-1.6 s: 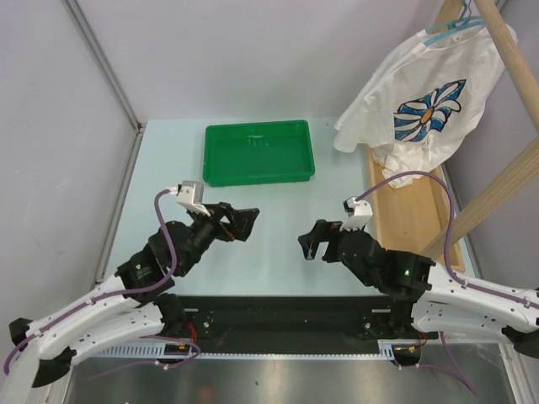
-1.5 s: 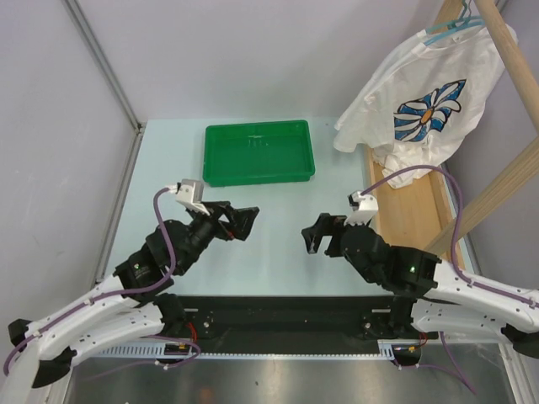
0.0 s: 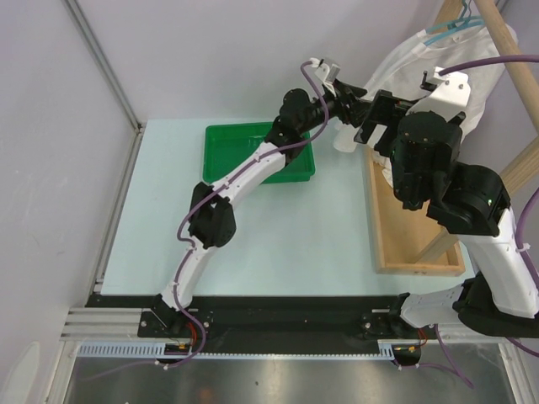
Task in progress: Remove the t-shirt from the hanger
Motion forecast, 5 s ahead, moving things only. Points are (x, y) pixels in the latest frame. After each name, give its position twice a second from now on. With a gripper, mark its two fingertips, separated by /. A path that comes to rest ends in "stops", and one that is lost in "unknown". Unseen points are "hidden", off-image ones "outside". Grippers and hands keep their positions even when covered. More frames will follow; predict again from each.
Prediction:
white t-shirt with blue flower: (425, 105) (424, 106) (423, 107) (415, 110) (411, 125) (419, 142) (410, 146) (399, 153) (377, 179) (354, 202) (349, 206)
light blue hanger with metal hook: (461, 34) (462, 34) (462, 35) (466, 41) (471, 59) (472, 74) (455, 73) (419, 89) (366, 144) (338, 169) (333, 171)
white t-shirt with brush stripes: (419, 94) (419, 94) (419, 94) (419, 94) (418, 94) (415, 94) (417, 94) (420, 93) (422, 91) (426, 87) (428, 86)
robot's left gripper: (367, 93)/(382, 105) (367, 101)/(380, 110) (381, 121)/(381, 121) (380, 116)/(380, 116) (380, 159)/(380, 159) (386, 171)/(386, 171) (390, 172)/(390, 172) (366, 178)/(377, 186) (287, 164)/(305, 184) (280, 165)/(302, 173) (286, 151)/(304, 163)
robot's right gripper: (371, 113)/(415, 124) (370, 120)/(414, 130) (373, 121)/(416, 132) (409, 89)/(450, 109) (433, 76)/(466, 102) (441, 76)/(462, 95) (437, 75)/(440, 78) (409, 92)/(413, 93) (345, 156)/(347, 156) (334, 183)/(335, 182) (332, 190)/(333, 190)

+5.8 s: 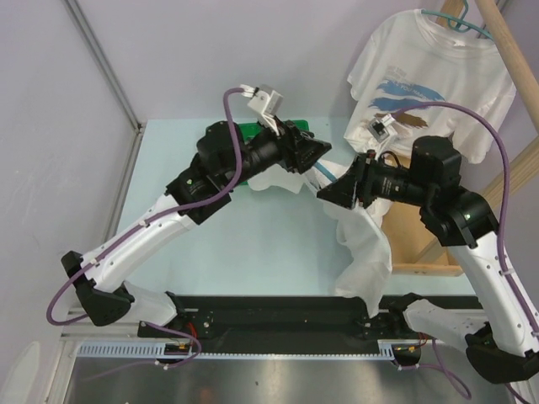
white t-shirt with blue flower: (341, 219) (344, 224) (347, 226) (348, 227) (345, 222) (354, 227) (357, 233) (358, 236) (353, 236) (340, 226) (334, 233)
light blue hanger with metal hook: (324, 173) (328, 180) (331, 183) (334, 185) (335, 187) (340, 201) (352, 211) (357, 217) (376, 194) (361, 153) (343, 113)
robot's left gripper: (314, 135)/(329, 143) (316, 148)/(331, 157) (270, 152)/(294, 164) (297, 158)/(318, 165) (297, 147)/(297, 147) (302, 152)/(302, 152) (300, 161)/(300, 161) (296, 169)/(296, 169) (284, 175)/(284, 175) (279, 171)/(279, 171) (296, 188)/(296, 188)
robot's right gripper: (318, 194)/(326, 190) (318, 188)/(318, 187) (333, 190)/(335, 190) (331, 192)/(332, 192) (342, 207)/(343, 206) (357, 228)/(358, 227) (370, 235)/(371, 234) (378, 240)/(380, 239) (396, 233)/(398, 232) (364, 195)/(365, 194) (335, 145)/(336, 144)

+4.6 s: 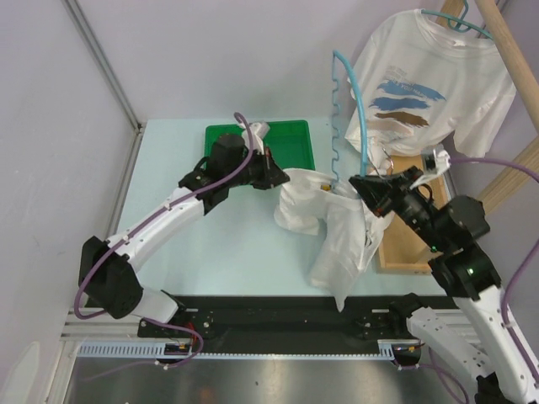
white t-shirt with blue flower: (337, 223) (334, 236) (329, 239) stops
light blue hanger with metal hook: (352, 143) (340, 103) (365, 132) (372, 156) (384, 172) (375, 166) (418, 151) (446, 150) (439, 159) (433, 167) (429, 166)
robot's left gripper: (288, 178)/(288, 178) (289, 186)/(292, 187) (276, 173)/(300, 185) (317, 193)/(339, 219) (343, 203)/(349, 209) (335, 202)/(337, 204) (356, 185)/(358, 188) (381, 192)/(382, 194) (372, 200)/(374, 202) (372, 199)/(374, 202) (350, 201)/(363, 219)
robot's right gripper: (352, 176)/(354, 176) (341, 132)/(343, 131) (364, 143)/(366, 143) (356, 166)/(358, 167) (375, 173)/(376, 175) (376, 179)/(394, 192) (422, 237)/(430, 230) (417, 210)/(433, 207) (390, 177)/(397, 180) (379, 169)/(382, 171) (381, 168)/(381, 168)

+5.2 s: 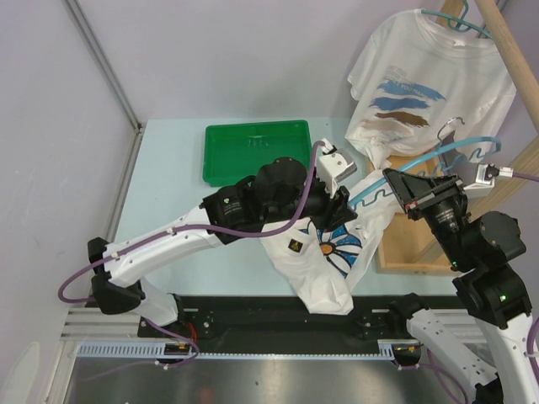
white t-shirt with blue flower: (329, 239) (329, 239) (329, 239) (329, 239) (329, 239) (329, 239) (329, 239) (329, 239) (329, 239) (329, 235) (312, 189)
light blue hanger with metal hook: (428, 166) (432, 167) (435, 156) (417, 154) (448, 147) (467, 155) (475, 169) (482, 174) (484, 174) (482, 170) (482, 170)
robot's left gripper: (349, 204)/(357, 215) (358, 203)/(359, 205) (366, 198)/(367, 200) (337, 189)/(353, 206) (300, 182)/(318, 197) (310, 191)/(331, 206) (312, 206)/(335, 223) (316, 221)/(341, 239) (330, 234)/(350, 253) (336, 245)/(336, 245) (311, 135)/(311, 135)
robot's right gripper: (385, 169)/(385, 169) (379, 168)/(381, 175) (365, 172)/(366, 174) (363, 165)/(363, 165) (397, 136)/(397, 136) (419, 145)/(419, 145) (417, 160)/(417, 168) (428, 191)/(440, 204) (464, 229)/(475, 234) (457, 232)/(469, 237) (457, 234)/(470, 241)

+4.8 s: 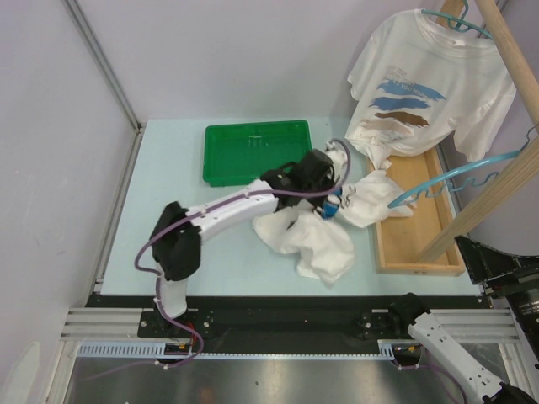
white t-shirt with blue flower: (328, 221) (289, 146) (273, 116) (277, 138) (264, 140) (259, 146) stops
robot's left gripper: (326, 196)/(326, 196) (271, 58)/(271, 58) (265, 76)/(265, 76) (274, 92)/(274, 92) (230, 96)/(230, 96) (222, 125)/(222, 125) (225, 158)/(225, 158) (219, 159)/(240, 152) (218, 146)/(245, 143) (220, 188)/(244, 189) (217, 195)/(240, 197)
robot's right gripper: (458, 234)/(471, 241) (461, 232)/(474, 240) (453, 227)/(468, 237) (442, 224)/(460, 235) (439, 223)/(457, 234) (433, 221)/(451, 231) (442, 223)/(459, 231) (437, 234)/(456, 235) (388, 234)/(413, 221) (366, 163)/(382, 160) (265, 154)/(298, 147)

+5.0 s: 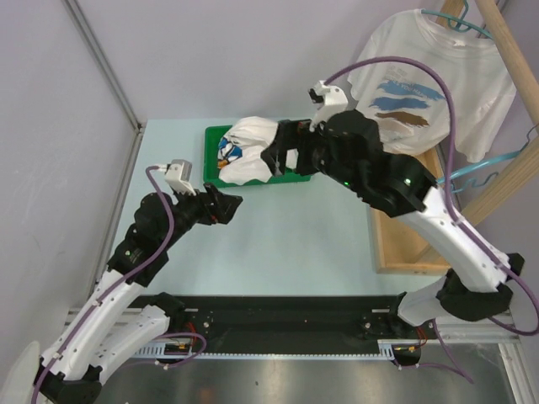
light blue hanger with metal hook: (483, 171) (483, 169) (488, 163) (488, 161) (494, 151) (490, 156) (488, 163) (490, 160) (493, 165) (496, 164) (495, 150)
white t-shirt with brush stripes: (429, 86) (429, 86) (429, 86) (429, 86) (429, 85) (426, 91) (410, 97) (417, 112) (424, 121) (422, 127) (421, 127)
teal plastic hanger: (457, 22) (457, 22) (457, 22) (457, 22) (457, 22) (456, 23) (451, 28) (456, 36) (461, 44) stops
robot's left gripper: (217, 195)/(240, 197) (209, 204)/(231, 206) (188, 203)/(213, 204) (209, 202)/(233, 205) (212, 198)/(237, 202) (224, 184)/(249, 189) (263, 135)/(281, 140) (312, 113)/(330, 116) (369, 123)/(379, 135) (373, 129)/(373, 129) (365, 133)/(365, 133)
robot's right gripper: (265, 154)/(298, 147) (271, 122)/(306, 122) (299, 145)/(325, 141) (337, 145)/(359, 142) (348, 140)/(365, 137) (349, 152)/(349, 152) (346, 180)/(346, 180) (356, 207)/(356, 207) (363, 226)/(363, 226) (353, 231)/(371, 228) (336, 215)/(362, 207)

